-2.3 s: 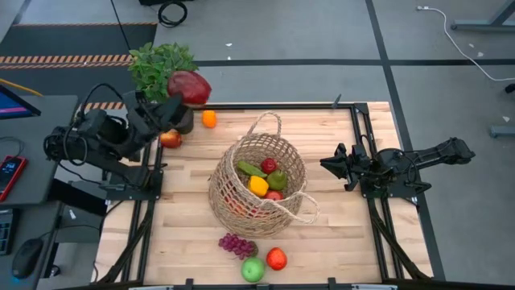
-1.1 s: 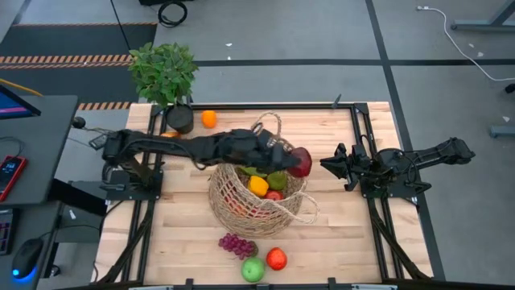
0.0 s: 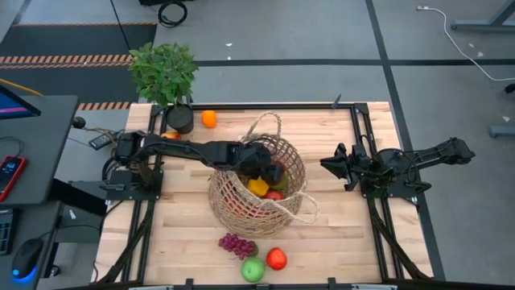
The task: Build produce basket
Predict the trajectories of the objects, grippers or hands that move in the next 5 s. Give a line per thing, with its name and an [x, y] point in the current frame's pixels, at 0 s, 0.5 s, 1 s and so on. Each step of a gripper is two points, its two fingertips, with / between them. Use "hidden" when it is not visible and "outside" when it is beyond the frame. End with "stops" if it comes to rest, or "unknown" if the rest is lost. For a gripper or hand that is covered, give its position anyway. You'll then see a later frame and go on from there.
dark red apple: [274, 172] [277, 172] [288, 186] stops
robot's left gripper: [264, 172]/[279, 175] [267, 170]/[283, 175] [285, 154]/[296, 163] [255, 125]/[265, 140] [202, 137]/[219, 150] [175, 149]/[194, 159] [168, 157]/[188, 158] [167, 142]/[187, 141] [164, 138]/[183, 138] [164, 141]/[183, 139] [186, 160]/[202, 160]

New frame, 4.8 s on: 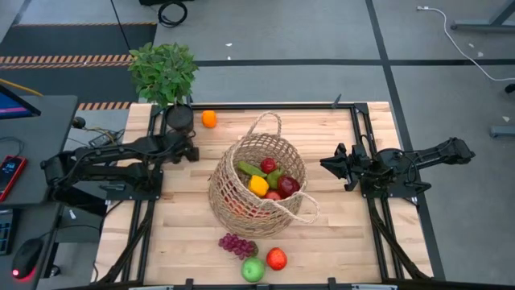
red and yellow apple: hidden hidden hidden hidden hidden [188, 147] [192, 148] [197, 150] stops
robot's left gripper: [177, 156]/[194, 155] [174, 139]/[193, 140] [162, 134]/[181, 139] [162, 137]/[180, 142] [165, 138]/[182, 145] [178, 140]/[195, 147] [186, 148]/[199, 159] [185, 151]/[201, 158] [189, 152]/[205, 147] [191, 152]/[208, 147] [191, 157]/[208, 151]

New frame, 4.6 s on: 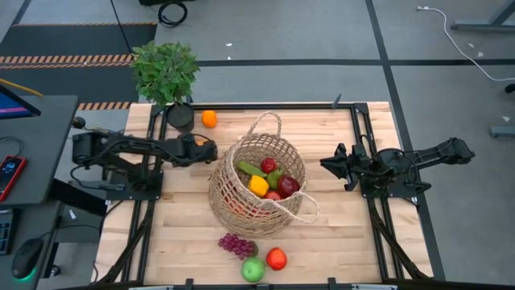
red and yellow apple: [199, 150] [199, 150] [200, 150] [212, 129] [226, 103] [233, 101] [238, 106] [242, 109] [243, 107] [241, 96] [253, 114]
robot's left gripper: [191, 153]/[208, 148] [190, 156]/[208, 151] [192, 157]/[206, 155] [201, 144]/[215, 146] [222, 105]/[236, 113] [238, 90]/[244, 109] [242, 92]/[247, 118] [244, 94]/[245, 106] [243, 90]/[248, 113] [243, 98]/[249, 109] [244, 104]/[247, 101]

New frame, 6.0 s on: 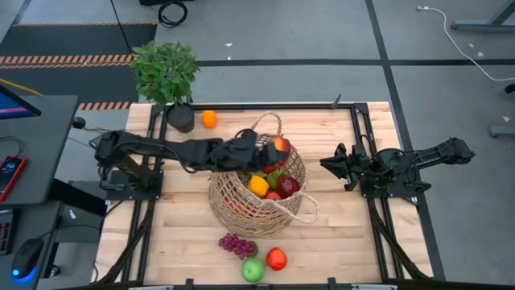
red and yellow apple: [278, 151] [273, 163] [273, 168] [268, 171] [257, 177] stops
robot's left gripper: [277, 159]/[288, 154] [270, 171]/[284, 170] [268, 175]/[282, 179] [264, 176]/[281, 181] [282, 163]/[292, 176] [253, 183]/[256, 204] [219, 216]/[223, 239] [227, 210]/[232, 232] [198, 169]/[205, 192] [197, 161]/[201, 181] [190, 155]/[188, 172]
robot's right gripper: [320, 163]/[320, 160] [320, 163]/[320, 160] [320, 163]/[320, 160] [320, 163]/[320, 160] [320, 163]/[320, 160] [321, 163]/[320, 160] [320, 163]/[320, 160] [321, 163]/[320, 160] [333, 156]/[331, 155] [350, 152]/[346, 152] [314, 181]/[312, 179]

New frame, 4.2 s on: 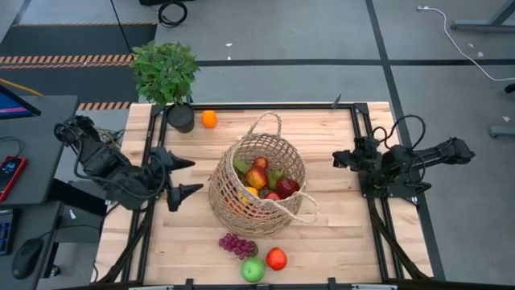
robot's left gripper: [195, 164]/[203, 185] [196, 158]/[197, 177] [187, 153]/[183, 169] [184, 153]/[178, 167] [185, 156]/[179, 172] stops
robot's right gripper: [336, 154]/[333, 154] [333, 164]/[329, 162] [306, 198]/[305, 196] [307, 244]/[306, 241] [293, 278]/[294, 275] [294, 266]/[295, 264] [284, 271]/[292, 255] [276, 267]/[287, 251] [271, 261]/[279, 241] [268, 263]/[274, 242] [274, 261]/[280, 240]

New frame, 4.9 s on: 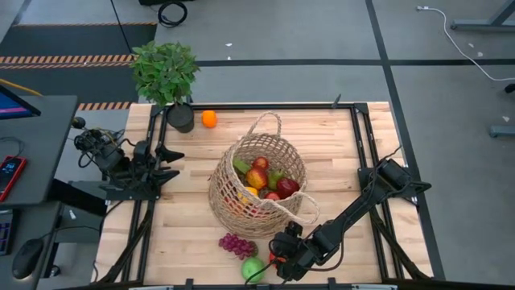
round orange-red fruit: [278, 258] [291, 253] [285, 258] [257, 254] [248, 228] [267, 201] [292, 173] [293, 130] [293, 100] [295, 90] [296, 94]
robot's right gripper: [272, 263]/[278, 242] [285, 259]/[291, 239] [280, 267]/[285, 250] [248, 268]/[253, 246] [242, 242]/[247, 218] [256, 216]/[260, 191] [285, 185]/[291, 163] [286, 154]/[286, 131] [287, 99]/[285, 91] [295, 89]/[289, 81] [293, 89]/[289, 78]

